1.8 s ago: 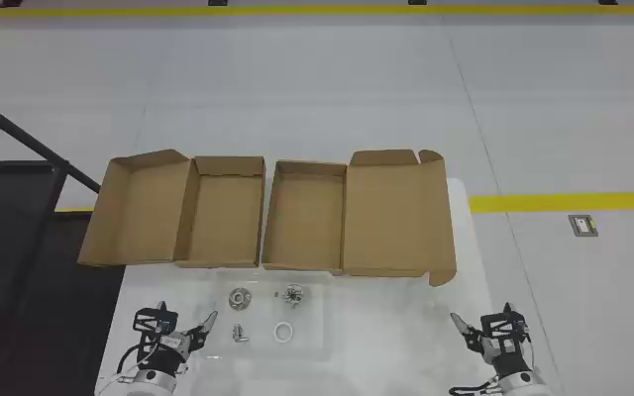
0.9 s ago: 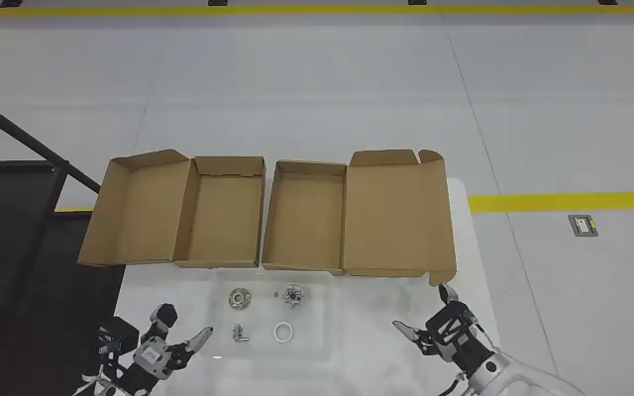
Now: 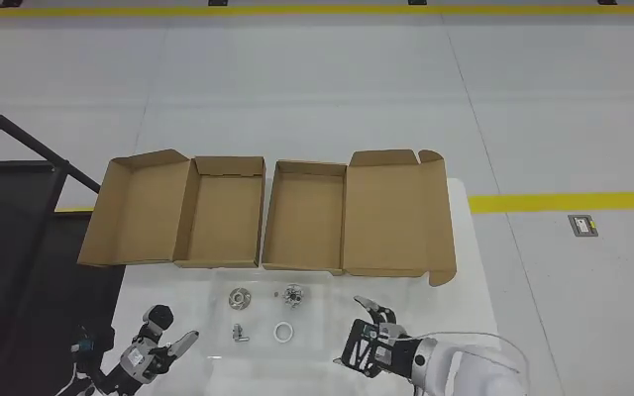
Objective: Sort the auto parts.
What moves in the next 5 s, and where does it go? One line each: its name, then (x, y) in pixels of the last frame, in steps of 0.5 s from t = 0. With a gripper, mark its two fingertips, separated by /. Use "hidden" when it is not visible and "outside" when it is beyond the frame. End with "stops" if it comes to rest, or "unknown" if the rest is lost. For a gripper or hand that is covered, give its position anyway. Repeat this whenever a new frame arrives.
round silver metal hub: (293, 294) (293, 294) (293, 294) (293, 294) hidden hidden hidden hidden (275, 279) (283, 253) (280, 225)
robot's left gripper: (165, 307)/(199, 340) (166, 309)/(189, 344) stops
robot's right gripper: (336, 366)/(362, 295) (292, 349)/(299, 278) (291, 348)/(298, 281) (283, 334)/(286, 274) (286, 324)/(292, 277) (286, 321)/(293, 275) (287, 312)/(291, 286) (271, 310)/(273, 286) (275, 278)/(286, 253) (274, 275)/(285, 249) (270, 227)/(285, 209)

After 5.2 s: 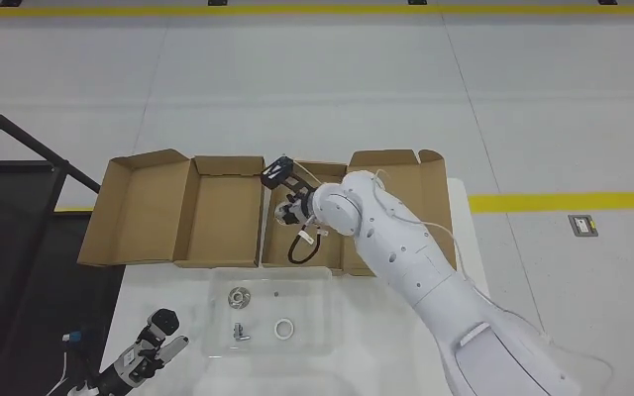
round silver metal hub: (285, 213) (298, 226) (298, 226) (301, 231) (311, 238) (318, 242) (321, 244) hidden (321, 244) stops
robot's right gripper: (278, 216)/(289, 206) (292, 227)/(303, 220) (292, 227)/(303, 220) (292, 229)/(304, 221) (306, 237)/(317, 232) (300, 247)/(334, 234) (283, 238)/(319, 211) (263, 288)/(291, 236) (265, 312)/(293, 252) (268, 332)/(274, 284) (279, 326)/(282, 294)

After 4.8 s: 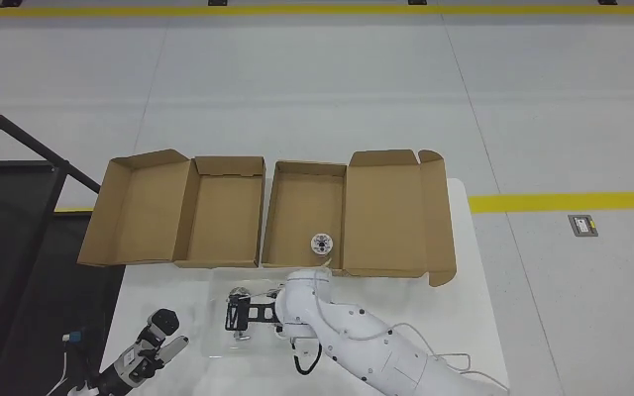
white ring: (284, 329) (284, 329) (284, 329) (276, 321) (268, 313) (261, 305) (270, 275) (280, 245) (280, 235) (284, 228) (287, 230)
robot's right gripper: (275, 328)/(278, 292) (285, 330)/(286, 305) (283, 332)/(284, 310) (285, 331)/(287, 309) (285, 322)/(286, 319) (260, 297)/(260, 296) (251, 244)/(252, 243) (286, 227)/(286, 227) (284, 230)/(285, 230) (289, 225)/(290, 224) (294, 228)/(295, 228)

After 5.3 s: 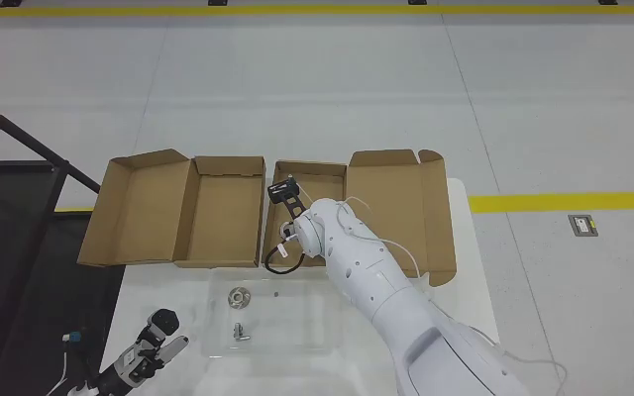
white ring: (288, 231) hidden hidden hidden (309, 222) stops
robot's left gripper: (171, 312)/(185, 346) (171, 312)/(185, 346) (171, 312)/(185, 346) (167, 305)/(178, 338) (200, 303)/(232, 366) (229, 294)/(269, 362) (227, 275)/(255, 342) (237, 265)/(253, 327) (237, 265)/(253, 327) (237, 265)/(253, 327) (233, 279)/(238, 340)
robot's right gripper: (294, 228)/(295, 228) (285, 233)/(304, 224) (261, 235)/(308, 213) (255, 272)/(289, 223) (304, 354)/(334, 279) (320, 360)/(353, 288) (325, 351)/(359, 284) (340, 366)/(371, 294) stops

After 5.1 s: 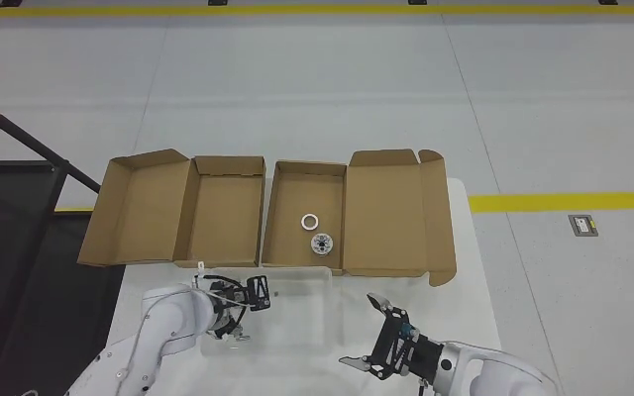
metal flange: (239, 297) (239, 297) (239, 297) (238, 294) (238, 294) (238, 294) (245, 298) (240, 285) (212, 250) (211, 227) (222, 214)
robot's left gripper: (232, 279)/(237, 338) (239, 286)/(243, 316) (239, 284)/(243, 312) (243, 281)/(247, 306) (238, 285)/(242, 310) (239, 288)/(242, 307) (247, 293)/(248, 303) (257, 294)/(259, 307) (204, 241)/(211, 250) (207, 233)/(215, 240) (218, 204)/(226, 207)

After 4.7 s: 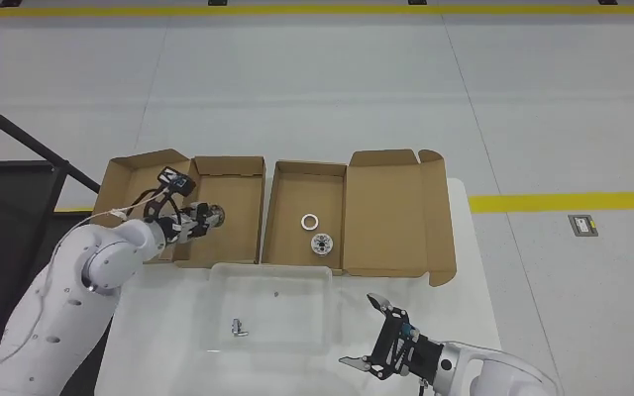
metal flange: (214, 216) (227, 213) (232, 219) stops
robot's left gripper: (211, 213)/(219, 217) (223, 208)/(231, 212) (223, 209)/(242, 219) (224, 196)/(243, 207) (228, 196)/(245, 236) (235, 263)/(243, 330) (236, 266)/(244, 333) (242, 285)/(238, 335) (239, 300)/(225, 343) (243, 293)/(220, 352) (242, 300)/(223, 343)

